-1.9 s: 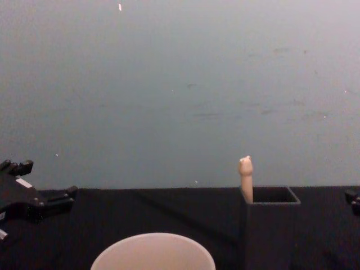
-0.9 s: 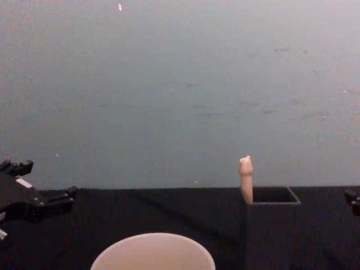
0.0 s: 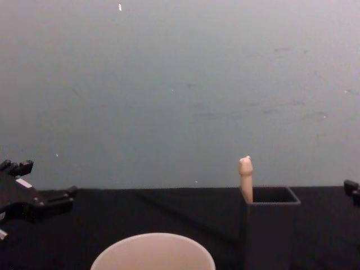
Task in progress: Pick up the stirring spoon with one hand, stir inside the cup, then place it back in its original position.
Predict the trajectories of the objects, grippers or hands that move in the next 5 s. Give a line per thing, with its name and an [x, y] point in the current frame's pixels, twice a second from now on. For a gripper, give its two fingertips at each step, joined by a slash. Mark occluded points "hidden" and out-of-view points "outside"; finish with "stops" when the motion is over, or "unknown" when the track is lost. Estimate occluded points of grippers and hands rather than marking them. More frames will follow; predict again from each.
metal spoon with beige bear handle: [247, 215] [247, 215] [247, 215] [247, 215] [247, 215] [247, 215] [247, 215] [247, 215] [248, 215] [251, 212] [261, 175]
robot's right gripper: [350, 186]/outside [324, 171]/outside [268, 192]/[303, 173] [237, 186]/[273, 167] [228, 185]/[263, 168] [222, 187]/[257, 169] [220, 189]/[256, 170] [226, 185]/[250, 173] [237, 181]/[244, 177] [239, 176]/[246, 173] [253, 138]/[259, 136]

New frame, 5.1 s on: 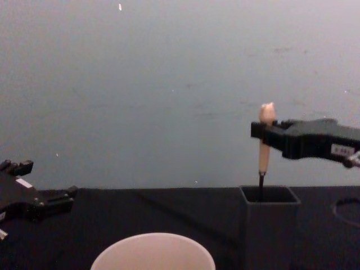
metal spoon with beige bear handle: [263, 167] [264, 130] [248, 113] [211, 147] [185, 184] [170, 202] [160, 209] [156, 221] [156, 230] [155, 237] [158, 237]
robot's right gripper: [256, 128]/[263, 125] [269, 75]/[277, 74] [244, 67]/[251, 65] [202, 103]/[210, 100] [177, 141]/[184, 137] [161, 154]/[169, 150] [153, 160]/[161, 155] [150, 177]/[158, 173] [150, 186]/[158, 181] [149, 195]/[157, 190] [150, 195]/[158, 189]

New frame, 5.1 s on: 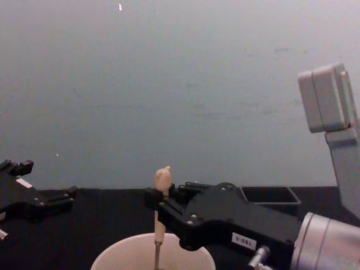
metal spoon with beige bear handle: [159, 236] [171, 236] [169, 251] [154, 254] [152, 245] [165, 237] [176, 242] [167, 254] [155, 251] [158, 241] [170, 233]
robot's right gripper: [152, 194]/[160, 189] [164, 194]/[172, 188] [162, 206]/[170, 200] [146, 210]/[155, 204] [143, 201]/[151, 195] [158, 193]/[166, 187] [170, 198]/[177, 192] [162, 212]/[170, 206] [142, 207]/[151, 201] [152, 188]/[160, 183] [162, 187]/[170, 182]

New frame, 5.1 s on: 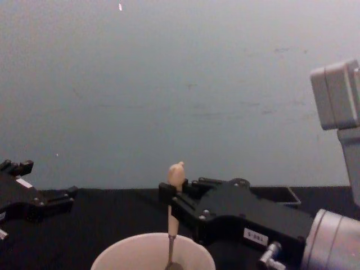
metal spoon with beige bear handle: [173, 231] [165, 243] [156, 252] [146, 244] [157, 229] [165, 227] [164, 222] [165, 198] [180, 165] [205, 132] [228, 110]
robot's right gripper: [166, 189]/[174, 184] [167, 202]/[175, 196] [147, 206]/[156, 200] [135, 201]/[144, 195] [151, 186]/[159, 181] [158, 187]/[166, 182] [157, 184]/[165, 179] [159, 157]/[167, 153] [162, 125]/[170, 121] [187, 89]/[195, 86] [233, 63]/[240, 61]

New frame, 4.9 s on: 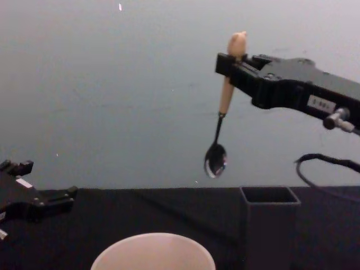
metal spoon with beige bear handle: [224, 105] [241, 128] [258, 150] [267, 178] [266, 208] [266, 217] [265, 216] [255, 216] stops
black square utensil holder: [269, 235] [269, 235] [269, 235] [269, 236] [272, 239] [275, 241] [273, 239] [270, 236] stops
robot's right gripper: [224, 61]/[232, 59] [260, 77]/[268, 74] [266, 100]/[273, 97] [262, 141]/[270, 138] [260, 171]/[267, 168] [260, 179]/[267, 176] [256, 179]/[269, 174] [245, 183]/[277, 168] [242, 182]/[282, 163] [300, 140]/[346, 126] [310, 208]/[354, 193]

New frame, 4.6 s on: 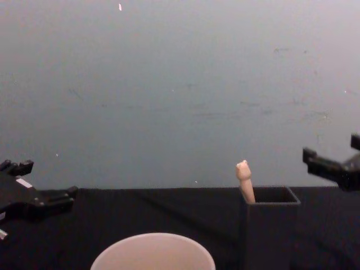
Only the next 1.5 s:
robot's right gripper: [308, 154]/[354, 139] [308, 214]/[353, 198] stops

